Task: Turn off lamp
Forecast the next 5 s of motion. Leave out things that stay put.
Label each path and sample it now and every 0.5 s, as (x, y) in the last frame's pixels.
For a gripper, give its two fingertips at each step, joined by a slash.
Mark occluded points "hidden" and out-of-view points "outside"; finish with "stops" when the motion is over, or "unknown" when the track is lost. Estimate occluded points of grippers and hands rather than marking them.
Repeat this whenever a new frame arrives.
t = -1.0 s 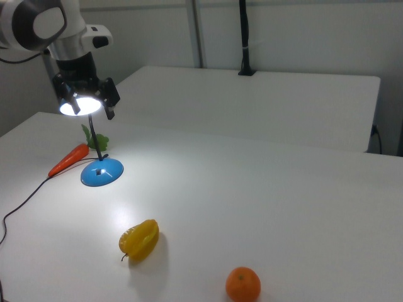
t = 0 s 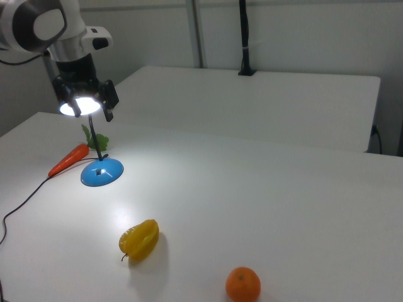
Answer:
gripper: (119, 119)/(90, 115) (110, 122)/(101, 121) (101, 124)/(101, 124) (97, 130)/(96, 129) (94, 139)/(94, 139) (100, 145)/(100, 145) (101, 155)/(101, 155) (107, 162)/(106, 162) (109, 168)/(109, 168) (109, 170)/(108, 170) (109, 172)/(109, 172)

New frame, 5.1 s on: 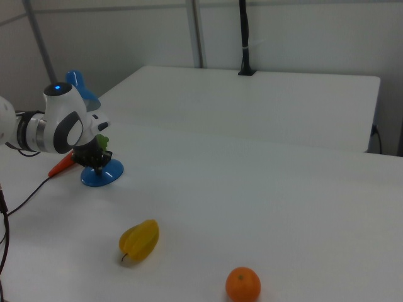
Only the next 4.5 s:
gripper: (109, 172)/(109, 172) (109, 172)/(109, 172) (109, 175)/(109, 175) (109, 181)/(109, 181) (102, 181)/(102, 181) (103, 168)/(80, 167) (90, 144)/(64, 140) (98, 125)/(74, 119) (118, 116)/(90, 111) (125, 115)/(96, 111)

